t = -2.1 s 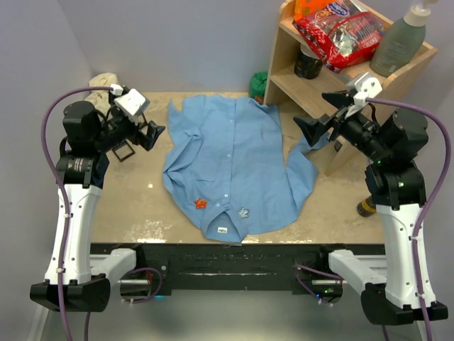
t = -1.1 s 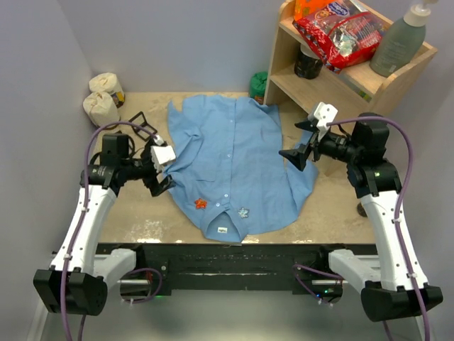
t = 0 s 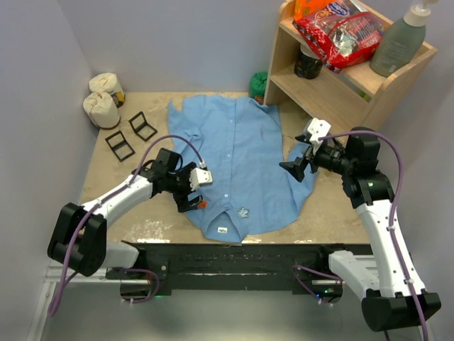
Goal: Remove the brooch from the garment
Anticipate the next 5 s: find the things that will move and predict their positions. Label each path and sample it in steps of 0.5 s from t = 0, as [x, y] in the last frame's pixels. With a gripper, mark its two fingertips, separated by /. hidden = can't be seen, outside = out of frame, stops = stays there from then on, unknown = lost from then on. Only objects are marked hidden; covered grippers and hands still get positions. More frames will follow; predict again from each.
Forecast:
red flower brooch: [201, 204] [201, 204] [201, 203] [203, 202] [204, 201] [205, 201] [207, 200] [209, 196] [209, 192] [211, 192] [213, 191]
robot's left gripper: [193, 185]/[197, 207] [195, 190]/[198, 211] [196, 193]/[199, 210] [197, 198]/[198, 205] [197, 200]/[198, 203] [199, 199]/[200, 201] [202, 199]/[202, 201] [203, 198]/[204, 200] [203, 191]/[203, 192] [205, 191]/[205, 192] [210, 190]/[210, 191]
robot's right gripper: [280, 162]/[296, 138] [281, 163]/[297, 139] [281, 163]/[297, 139] [280, 164]/[295, 139] [277, 165]/[291, 141] [269, 167]/[281, 143] [258, 172]/[267, 147] [250, 174]/[257, 149] [240, 182]/[245, 157] [234, 183]/[238, 160] [230, 190]/[231, 168]

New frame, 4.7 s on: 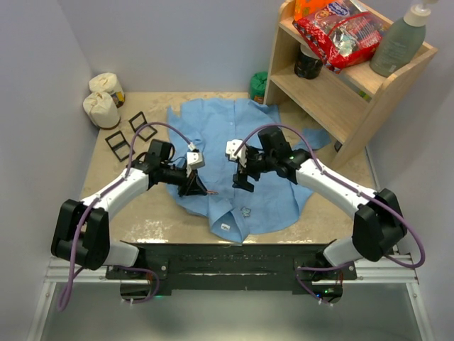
robot's left gripper: [207, 191]/[207, 192] [211, 190]/[211, 191] [213, 187]/[213, 188] [213, 185]/[213, 186] [212, 185]/[212, 187] [207, 181]/[208, 187] [203, 185]/[203, 193] [201, 187]/[202, 195] [203, 187]/[203, 196] [208, 179]/[208, 190] [209, 190]/[209, 201]
robot's right gripper: [233, 186]/[235, 162] [226, 192]/[225, 175] [225, 190]/[224, 179] [223, 189]/[222, 185] [222, 187]/[222, 186] [225, 186]/[225, 186] [226, 183]/[226, 182] [230, 183]/[230, 182] [234, 192]/[234, 191] [230, 192]/[230, 192] [227, 191]/[227, 190]

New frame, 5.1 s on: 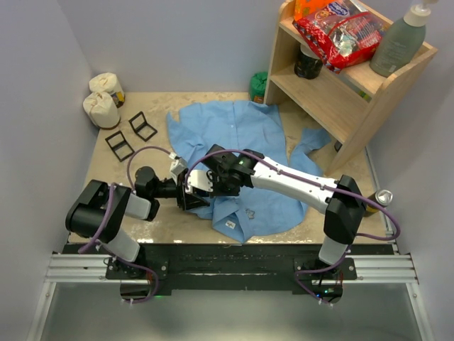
robot's left gripper: [210, 194]/[210, 203] [210, 180]/[211, 194] [214, 178]/[216, 193] [213, 184]/[215, 197] [212, 183]/[214, 197] [214, 183]/[216, 196] [215, 185]/[216, 194] [216, 185]/[217, 195] [215, 183]/[217, 194] [217, 186]/[218, 194] [218, 187]/[218, 191]

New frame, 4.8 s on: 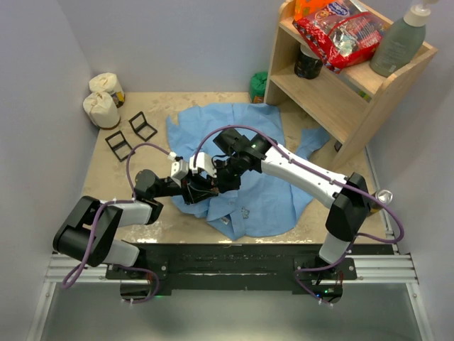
robot's left gripper: [218, 186]/[218, 192] [217, 187]/[218, 190] [217, 186]/[217, 189] [216, 182]/[217, 184] [216, 181]/[217, 184] stops
robot's right gripper: [221, 191]/[221, 190] [221, 191]/[221, 190] [221, 189]/[221, 189] [231, 183]/[231, 170] [228, 192]/[227, 185] [220, 183]/[219, 178] [219, 184]/[218, 179] [219, 186]/[218, 179] [218, 187]/[217, 180] [214, 190]/[213, 186] [218, 189]/[217, 183]

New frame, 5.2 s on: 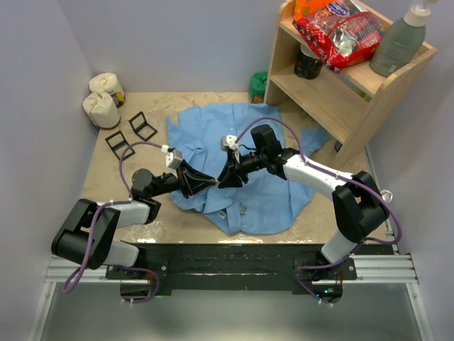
red flower brooch: [216, 183] [216, 180] [215, 180] [216, 181] [215, 181] [215, 181] [216, 180] [221, 178] [229, 179] stops
robot's left gripper: [214, 179]/[215, 181] [214, 177]/[214, 179] [213, 177]/[214, 179] [213, 178]/[214, 180] [213, 178]/[214, 180] [213, 178]/[214, 180] [213, 176]/[215, 182] [206, 168]/[210, 185] [206, 175]/[208, 198] [216, 176]/[216, 197] [214, 191]/[214, 192]
robot's right gripper: [218, 186]/[218, 180] [218, 183]/[218, 175] [216, 185]/[216, 178] [215, 187]/[215, 181] [216, 186]/[215, 182] [216, 185]/[215, 181] [216, 179]/[216, 179] [227, 178]/[227, 177] [237, 179]/[237, 178] stops

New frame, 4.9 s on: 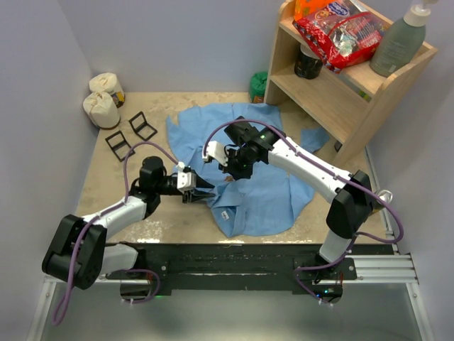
robot's left gripper: [214, 187]/[215, 194] [210, 188]/[210, 188] [202, 188]/[202, 188] [199, 185]/[199, 187] [199, 163]/[200, 183] [208, 172]/[207, 191] [220, 173]/[218, 192] [224, 176]/[222, 193] [225, 176]/[223, 193] [223, 174]/[223, 190] [225, 172]/[224, 187]
robot's right gripper: [236, 177]/[236, 177] [234, 175]/[234, 175] [233, 174]/[233, 174] [235, 177]/[235, 176] [235, 184]/[235, 183] [230, 185]/[230, 184] stops

